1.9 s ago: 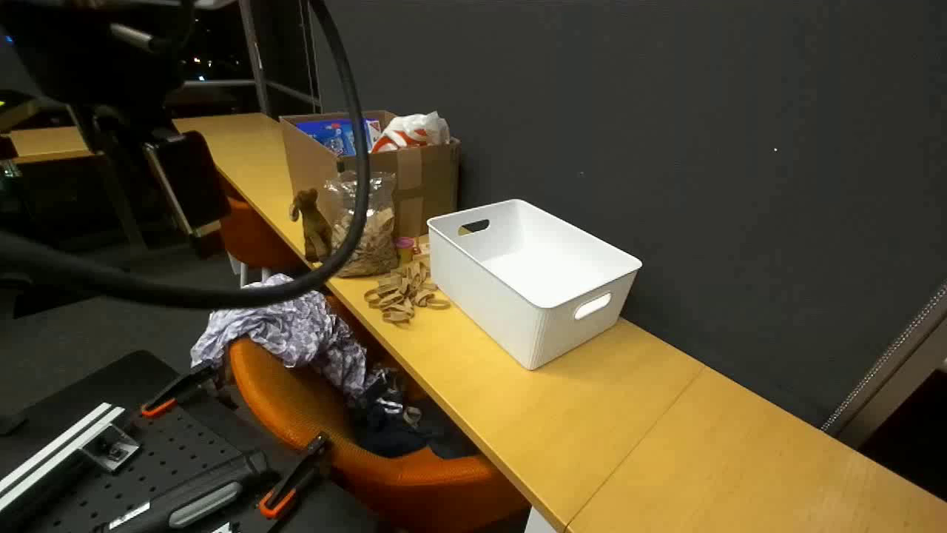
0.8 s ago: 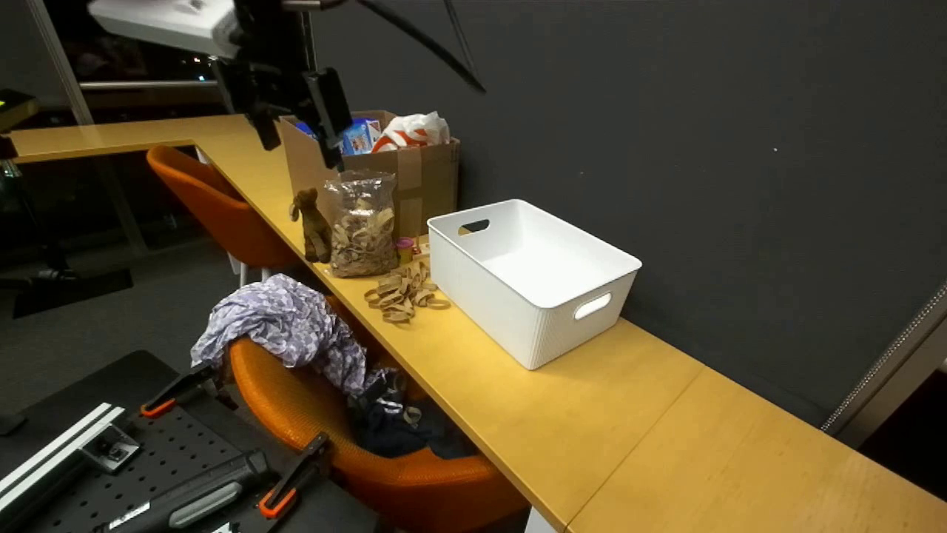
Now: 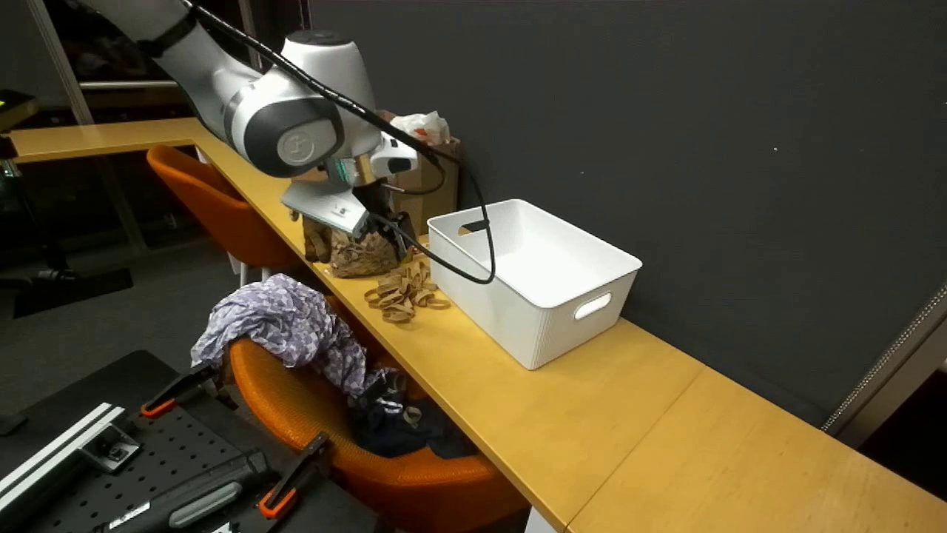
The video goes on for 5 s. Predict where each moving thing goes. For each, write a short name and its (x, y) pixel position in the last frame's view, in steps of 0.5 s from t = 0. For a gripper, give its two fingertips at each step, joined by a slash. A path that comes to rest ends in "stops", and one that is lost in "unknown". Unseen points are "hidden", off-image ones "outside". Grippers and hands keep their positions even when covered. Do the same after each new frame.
large bunch of tan rubber bands: (400, 292) (400, 292) (400, 292) (400, 293) (401, 293) (399, 266) (386, 204) (364, 141) (359, 158) (352, 167) (355, 187)
gripper: (400, 258)/(362, 242) (418, 269)/(384, 253) (409, 289)/(377, 272) (406, 300)/(380, 288) (399, 296)/(391, 292) (401, 270)/(398, 268) (390, 190)/(387, 189) (364, 132)/(361, 131) (364, 156)/(360, 155) (360, 163)/(357, 163) (365, 172)/(362, 172)

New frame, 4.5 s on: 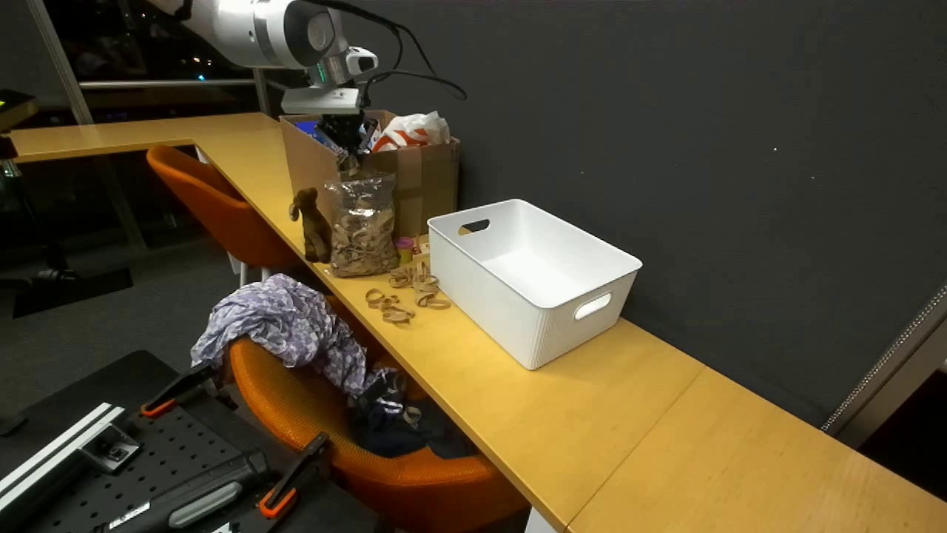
large bunch of tan rubber bands: (352, 166) (355, 186) (358, 206) (360, 219) hidden hidden hidden hidden hidden hidden hidden
gripper: (360, 162)/(356, 162) (365, 172)/(361, 172) (378, 174)/(358, 173) (388, 165)/(351, 165) (393, 170)/(355, 167) (412, 248)/(374, 238) (400, 295)/(365, 284) (410, 295)/(376, 284) (405, 306)/(373, 294) (401, 311)/(371, 298) (395, 307)/(381, 302)

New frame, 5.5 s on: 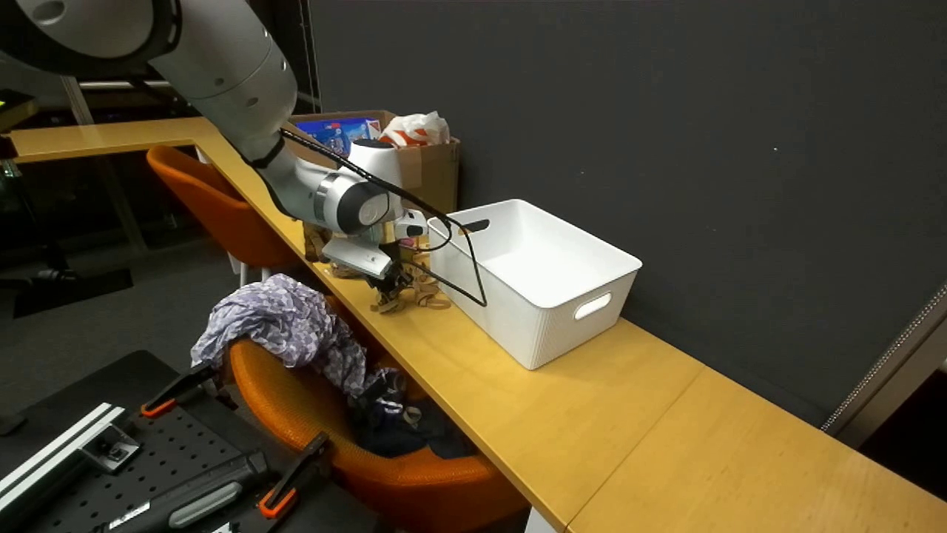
small bunch of tan rubber bands: (388, 301) (396, 270) (390, 192) (369, 161) (356, 167) (356, 188) (357, 204) (359, 211) (360, 215) (360, 215) hidden
single tan rubber band: (389, 308) (409, 311) stops
gripper: (388, 304)/(387, 303) (398, 273)/(397, 273) (396, 190)/(394, 190) (373, 135)/(371, 135) (360, 168)/(358, 168) (357, 169)/(355, 169) (367, 168)/(352, 169) (385, 145)/(350, 148) (408, 180)/(371, 175) (421, 267)/(386, 256) (440, 283)/(407, 272)

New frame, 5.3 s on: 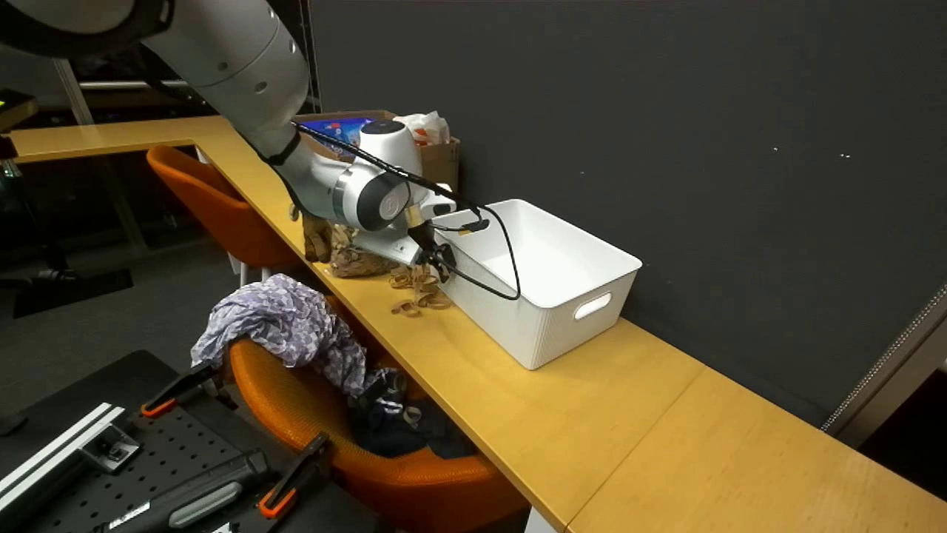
bunch of tan rubber bands: (413, 277) (413, 277) (416, 283) (407, 264) (398, 244) (388, 221) (379, 144) (361, 168) (361, 183) (361, 191) (361, 209)
gripper: (443, 279)/(412, 268) (434, 286)/(405, 273) (426, 286)/(403, 275) (422, 282)/(416, 279) (414, 270)/(412, 269) (388, 221)/(386, 220) (380, 146)/(378, 146) (363, 171)/(361, 171) (365, 178)/(363, 178) (368, 178)/(356, 178) (374, 167)/(343, 167)

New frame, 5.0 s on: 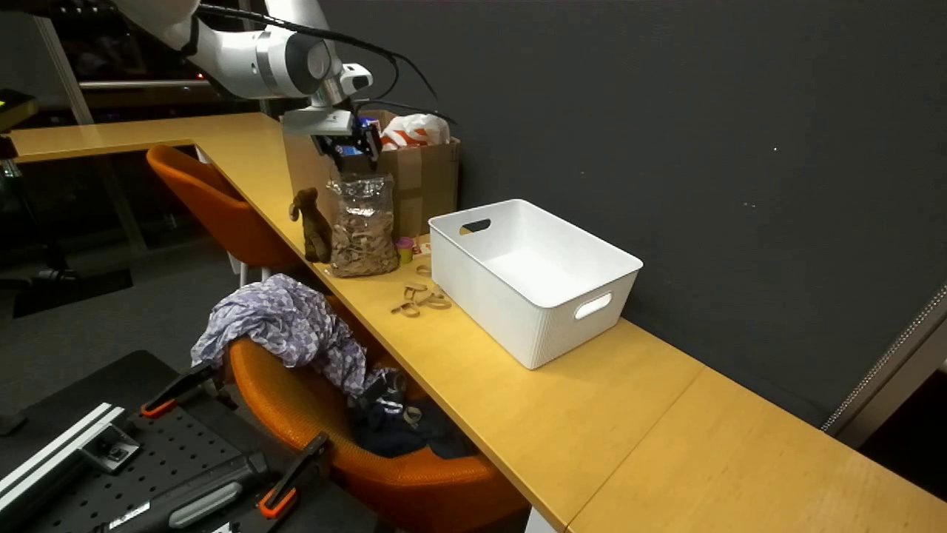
few tan rubber bands: (419, 302) (419, 302) (419, 302) (419, 302) (419, 302) (419, 302) (417, 302) (414, 302) (410, 302) (403, 297) (398, 258)
gripper: (374, 167)/(343, 167) (394, 159)/(360, 158) (404, 180)/(369, 177) (406, 255)/(373, 245) (422, 290)/(389, 278) (425, 303)/(392, 293) (427, 311)/(396, 303) (422, 306)/(409, 303) (417, 301)/(415, 301) (408, 298)/(406, 298) (408, 261)/(405, 261)

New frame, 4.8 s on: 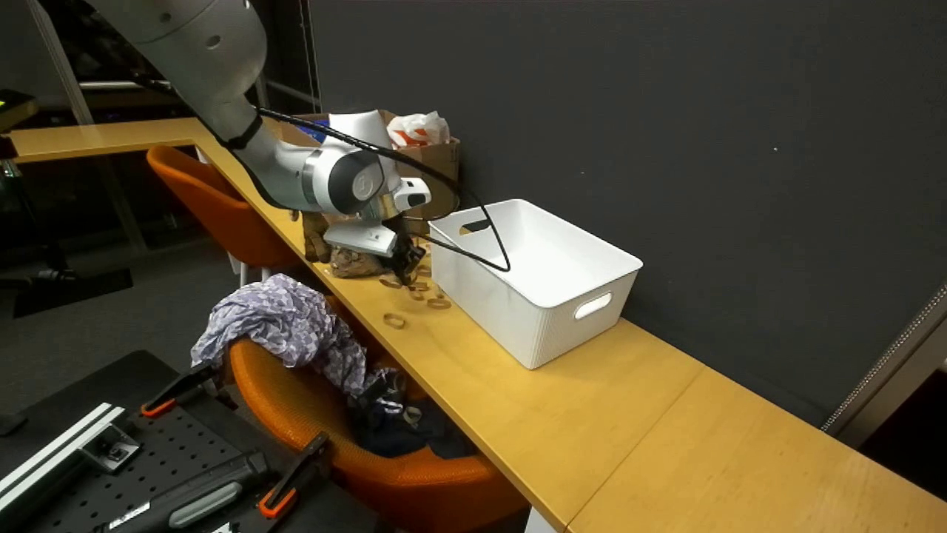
few tan rubber bands: (398, 283) (397, 221) (379, 158) (364, 181) (358, 181) (358, 193) (360, 206) hidden hidden hidden hidden
gripper: (406, 281)/(404, 281) (406, 217)/(404, 217) (385, 154)/(382, 154) (369, 178)/(367, 178) (361, 174)/(359, 174) (369, 174)/(352, 176) (388, 153)/(354, 157) (407, 216)/(372, 212) (437, 279)/(405, 265) (442, 291)/(411, 277) (446, 294)/(415, 282)

